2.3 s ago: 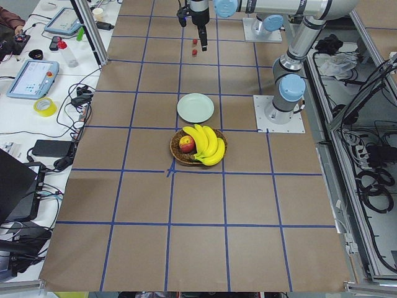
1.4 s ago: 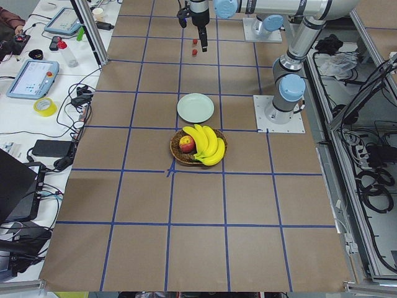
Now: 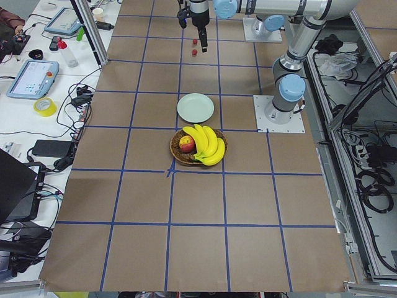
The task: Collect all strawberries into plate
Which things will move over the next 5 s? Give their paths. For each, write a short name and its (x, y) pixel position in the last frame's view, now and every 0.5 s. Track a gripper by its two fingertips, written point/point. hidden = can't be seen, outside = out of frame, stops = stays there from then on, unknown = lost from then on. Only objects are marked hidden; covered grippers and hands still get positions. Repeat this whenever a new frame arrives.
robot's right gripper: (183, 13)/(183, 5) (190, 42)/(190, 34) (195, 54)/(195, 46) (196, 57)/(196, 48) (196, 58)/(196, 51) (195, 57)/(195, 53) (191, 57)/(192, 54) (193, 67)/(194, 65) (190, 79)/(191, 77) (190, 81)/(192, 78) (186, 65)/(188, 58)

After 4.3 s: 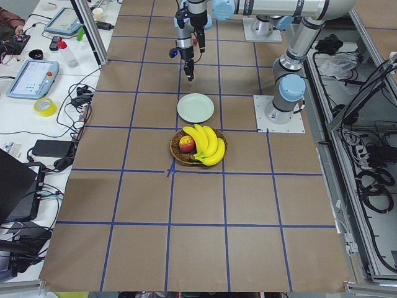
red strawberry: (195, 42) (195, 42) (195, 42) (195, 42) (195, 42) (195, 42) (192, 42) (190, 44) (190, 56) (189, 67) (189, 71)
robot's right gripper: (191, 82)/(192, 80) (188, 76)/(191, 70) (184, 50)/(186, 43) (190, 40)/(191, 33) (191, 43)/(193, 36) (194, 45)/(196, 38) (194, 44)/(195, 41) (189, 47)/(190, 44) (187, 64)/(188, 61) (190, 74)/(191, 70) (188, 68)/(190, 60)

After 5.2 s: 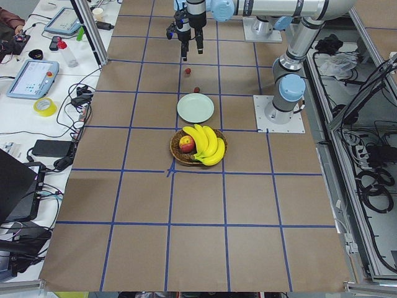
red strawberry: hidden hidden hidden hidden hidden hidden hidden (192, 42) (191, 51) (190, 68) (191, 74)
robot's right gripper: (185, 57)/(187, 48) (185, 33)/(186, 25) (188, 24)/(188, 16) (194, 27)/(194, 19) (196, 27)/(196, 21) (197, 27)/(197, 23) (196, 27)/(196, 24) (192, 39)/(193, 37) (190, 60)/(191, 57) (189, 71)/(191, 68) (192, 77)/(193, 75)

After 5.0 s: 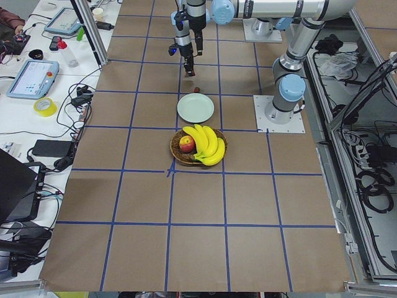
red strawberry: (192, 74) (188, 74) (184, 74) (181, 74) stops
robot's left gripper: (200, 56)/(198, 45) (200, 56)/(198, 45) (200, 56)/(198, 45) (201, 57)/(199, 46) (201, 58)/(199, 46) (201, 58)/(199, 46) (201, 58)/(200, 46) (201, 58)/(200, 46) (200, 58)/(199, 46) (193, 61)/(192, 49) (184, 66)/(183, 54)
robot's right gripper: (192, 77)/(193, 75) (190, 74)/(192, 67) (182, 55)/(184, 47) (178, 23)/(179, 15) (178, 1)/outside outside outside outside stops

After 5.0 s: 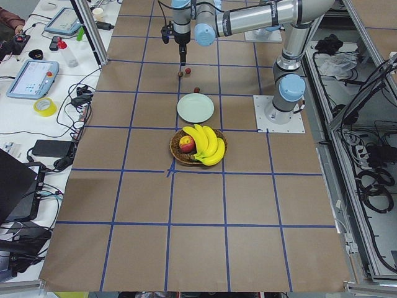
red strawberry: (181, 74) (181, 74) (181, 74) (181, 74) (181, 74) (180, 74) (180, 72) (181, 80) (183, 92) (185, 105) (188, 108)
robot's left gripper: (184, 66)/(184, 53) (176, 71)/(176, 58) (174, 77)/(175, 65) (176, 81)/(177, 69) (177, 80)/(179, 70) (179, 80)/(180, 71) (180, 78)/(181, 74) (176, 75)/(177, 71) (172, 89)/(173, 84) (185, 108)/(185, 104) (193, 112)/(192, 107)

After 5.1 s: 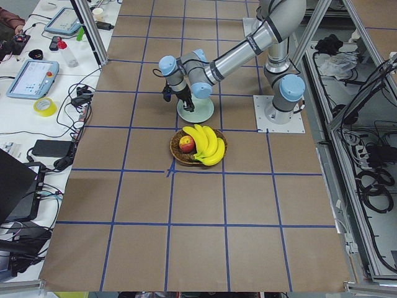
red strawberry: hidden hidden (188, 71) (188, 71) (188, 71) (188, 71) (188, 71) (188, 71) (187, 74) (185, 86) (184, 94)
red strawberry: (189, 108) (193, 116) (194, 119) stops
robot's left gripper: (192, 112)/(192, 107) (189, 111)/(189, 100) (185, 94)/(183, 82) (182, 76)/(181, 64) (185, 75)/(185, 63) (188, 79)/(187, 68) (187, 79)/(187, 69) (187, 75)/(187, 71) (184, 76)/(184, 72) (182, 87)/(182, 83) (188, 102)/(188, 98)

